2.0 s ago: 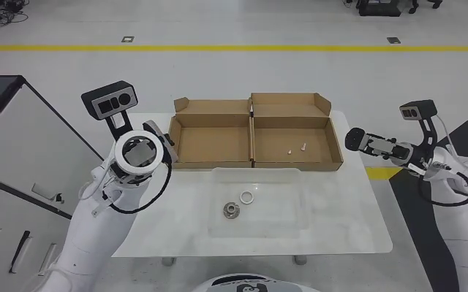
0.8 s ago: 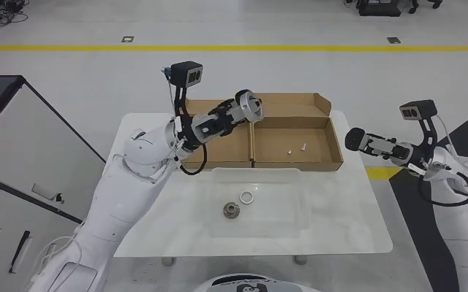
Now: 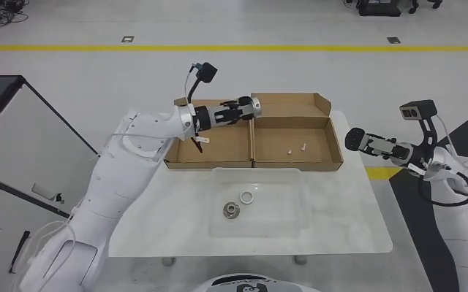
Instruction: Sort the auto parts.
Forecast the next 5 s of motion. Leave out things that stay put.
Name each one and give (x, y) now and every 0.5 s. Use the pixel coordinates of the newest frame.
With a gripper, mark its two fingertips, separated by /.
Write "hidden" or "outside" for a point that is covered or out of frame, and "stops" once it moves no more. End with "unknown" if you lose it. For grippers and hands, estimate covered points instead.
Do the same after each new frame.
white ring: (256, 107) (254, 119) (243, 126) (235, 134) (230, 140) (227, 145) (223, 144) (221, 144) hidden hidden hidden
robot's left gripper: (255, 107)/(255, 107) (249, 119)/(249, 119) (238, 125)/(238, 125) (231, 133)/(231, 133) (225, 140)/(226, 140) (222, 143)/(223, 143) (214, 129)/(239, 146) (225, 121)/(249, 143) (237, 131)/(257, 159) (236, 158)/(253, 194) (237, 167)/(251, 203)

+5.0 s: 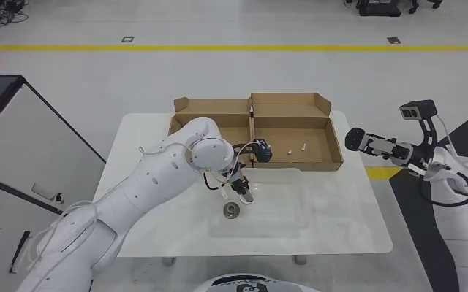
white ring: (246, 197) (246, 197) (246, 197) (246, 197) (246, 197) (246, 197) (246, 197) (248, 197) (256, 193) (264, 189) (273, 176)
robot's left gripper: (237, 167)/(251, 203) (242, 176)/(252, 203) (246, 184)/(250, 203) (247, 185)/(248, 202) (248, 185)/(248, 203) (246, 184)/(246, 200) (247, 188)/(247, 199) (246, 189)/(246, 199) (255, 186)/(255, 186) (264, 183)/(264, 184) (273, 167)/(273, 168)

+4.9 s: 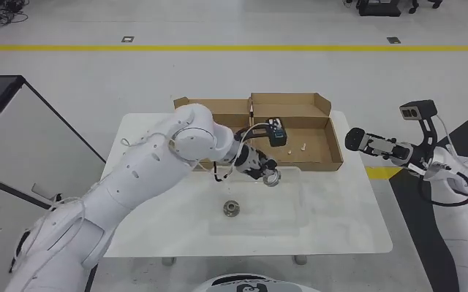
white ring: (271, 177) (282, 169) (253, 153) (198, 142) (169, 139) (179, 146) (209, 153) (207, 147) (198, 138) (205, 125) (235, 109)
robot's left gripper: (272, 172)/(272, 172) (286, 162)/(286, 163) (265, 144)/(265, 145) (204, 127)/(202, 127) (197, 126)/(196, 127) (198, 135)/(196, 136) (215, 140)/(214, 141) (195, 133)/(194, 133) (184, 126)/(183, 127) (226, 109)/(226, 109) (239, 92)/(239, 92)

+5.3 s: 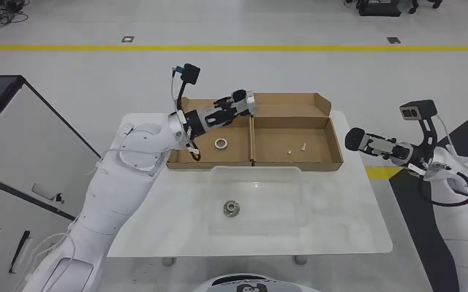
white ring: (251, 103) (241, 109) (227, 122) (214, 135) (209, 141) (208, 145) (208, 145) (208, 145) hidden hidden hidden
robot's left gripper: (253, 100)/(253, 100) (247, 103)/(247, 103) (221, 124)/(221, 124) (205, 133)/(206, 133) (203, 141)/(203, 141) (201, 142)/(203, 143) (187, 125)/(214, 144) (205, 106)/(229, 134) (225, 132)/(243, 173) (237, 153)/(250, 197) (237, 169)/(246, 211)

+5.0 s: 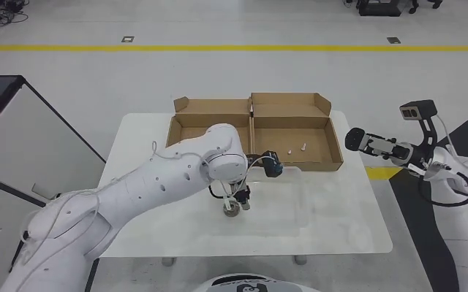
metal flange: (231, 209) (231, 209) (231, 209) (231, 209) (231, 209) (231, 208) (233, 204) (233, 202) (233, 202) (234, 202) (238, 197)
robot's left gripper: (237, 169)/(246, 211) (236, 178)/(240, 212) (230, 186)/(233, 214) (231, 189)/(233, 215) (231, 193)/(233, 217) (230, 195)/(231, 217) (232, 190)/(233, 210) (233, 190)/(234, 208) (232, 192)/(233, 209) (232, 196)/(233, 206) (237, 190)/(238, 198)

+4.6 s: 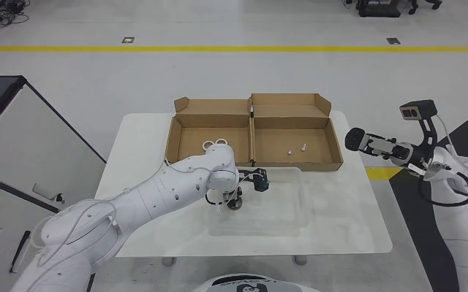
metal flange: (234, 202) (238, 196) (248, 193) (257, 190) (256, 177) (244, 159) (207, 144) (160, 143) (133, 136) (107, 129) (144, 127)
robot's left gripper: (233, 196)/(233, 205) (238, 190)/(239, 199) (252, 182)/(253, 191) (255, 184)/(257, 193) (262, 170)/(264, 179) (244, 149)/(243, 158) (211, 131)/(199, 141) (177, 136)/(155, 151) (194, 131)/(179, 143) (119, 117)/(88, 132) (155, 118)/(133, 128)

